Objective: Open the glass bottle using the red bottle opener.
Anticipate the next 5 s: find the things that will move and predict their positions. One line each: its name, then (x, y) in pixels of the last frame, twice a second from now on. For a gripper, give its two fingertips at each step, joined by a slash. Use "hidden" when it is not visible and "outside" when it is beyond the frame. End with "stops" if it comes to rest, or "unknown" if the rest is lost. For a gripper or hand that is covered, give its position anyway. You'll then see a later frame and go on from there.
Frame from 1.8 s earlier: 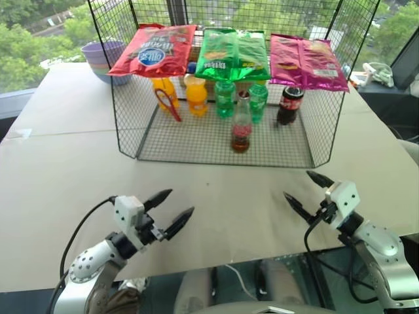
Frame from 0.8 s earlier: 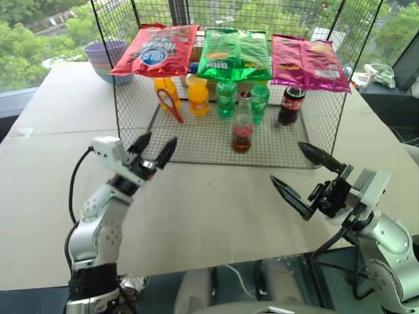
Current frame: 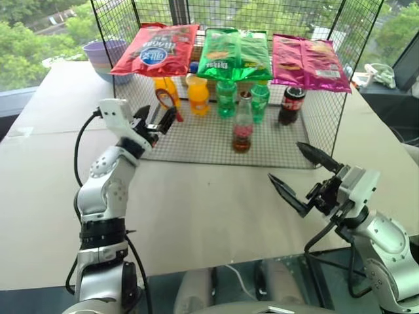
red bottle opener: (168, 104) (168, 103) (167, 103) (168, 103) (169, 101) (172, 102) (182, 118) (208, 144) (228, 152) (232, 154) (234, 157)
left gripper: (150, 105)/(176, 107) (147, 101)/(175, 104) (143, 104)/(172, 106) (145, 103)/(173, 106) (157, 101)/(175, 103) (169, 102)/(173, 104) (180, 119)/(183, 121) (204, 143)/(207, 145) (224, 150)/(227, 152) (228, 152)/(231, 154) (226, 151)/(230, 158)
right gripper: (268, 173)/(297, 142) (267, 171)/(295, 142) (267, 173)/(295, 144) (267, 174)/(296, 145) (268, 175)/(296, 146) (268, 176)/(297, 148) (262, 176)/(287, 150) (245, 178)/(262, 157) (232, 176)/(245, 161) (227, 173)/(238, 163) (229, 173)/(237, 165)

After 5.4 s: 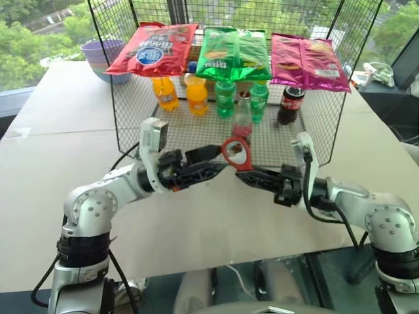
red bottle opener: (239, 160) (276, 155) (291, 156) (294, 156) (288, 158) (282, 161) (281, 155) (278, 141) (270, 139) (264, 140) (257, 142)
glass cola bottle: (242, 125) (245, 125) (247, 125) (242, 133) (231, 154) (230, 166) (231, 168) stops
red metal bottle cap: (244, 94) (249, 94) (250, 94) (243, 102) (230, 125) (232, 139) (233, 142) stops
left gripper: (222, 148)/(228, 164) (221, 118)/(240, 137) (234, 115)/(252, 131) (238, 123)/(252, 138) (228, 143)/(242, 161) (227, 148)/(242, 170) (229, 147)/(243, 169) (231, 149)/(243, 167) (234, 145)/(247, 169) (238, 144)/(248, 170) (242, 148)/(247, 167)
right gripper: (235, 173)/(241, 167) (268, 167)/(275, 164) (281, 168)/(289, 165) (283, 168)/(290, 164) (278, 169)/(285, 166) (274, 171)/(281, 166) (275, 165)/(283, 160) (275, 151)/(282, 144) (268, 147)/(275, 141) (263, 148)/(271, 142) (259, 149)/(264, 142)

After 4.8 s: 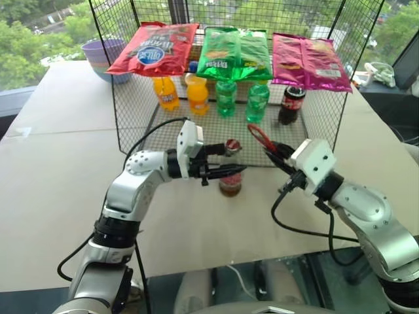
red bottle opener: (264, 140) (245, 145) (244, 144) (242, 144) (243, 144) (244, 145) (244, 147) (255, 152) (250, 151) (245, 150) (242, 148)
left gripper: (242, 148)/(247, 167) (242, 147)/(247, 166) (239, 146)/(246, 164) (238, 145)/(245, 159) (238, 143)/(245, 157) (236, 145)/(249, 173) (238, 147)/(246, 164) stops
right gripper: (264, 149)/(270, 142) (251, 150)/(254, 142) (250, 148)/(253, 140) (247, 147)/(251, 138) (249, 148)/(253, 138) (250, 149)/(254, 139) (250, 150)/(254, 141) (260, 156)/(264, 148) (256, 155)/(260, 146) (251, 155)/(255, 145) (248, 154)/(251, 143)

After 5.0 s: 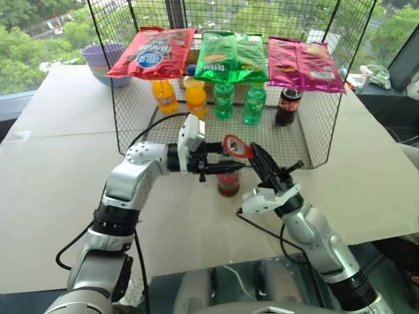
red bottle opener: (242, 148) (254, 147) (249, 144) (247, 132) (289, 152) (280, 183) (287, 191) stops
red metal bottle cap: (231, 145) (242, 146) (237, 143) (214, 162) (214, 162) (215, 162) (215, 162) (213, 173) (198, 188) stops
left gripper: (238, 148)/(245, 166) (245, 149)/(252, 167) (244, 148)/(251, 166) (244, 149)/(247, 167) (244, 148)/(247, 167) (245, 147)/(249, 165) (245, 147)/(249, 165) (236, 147)/(247, 177) (221, 143)/(237, 169) (212, 158)/(223, 187) (181, 166)/(198, 186)
right gripper: (248, 154)/(251, 143) (263, 148)/(264, 137) (259, 145)/(259, 135) (257, 133)/(257, 123) (285, 162)/(292, 158) (276, 192)/(283, 189) (279, 199)/(299, 191) (268, 192)/(292, 170) (274, 186)/(299, 165) (282, 188)/(308, 167) (298, 195)/(325, 174)

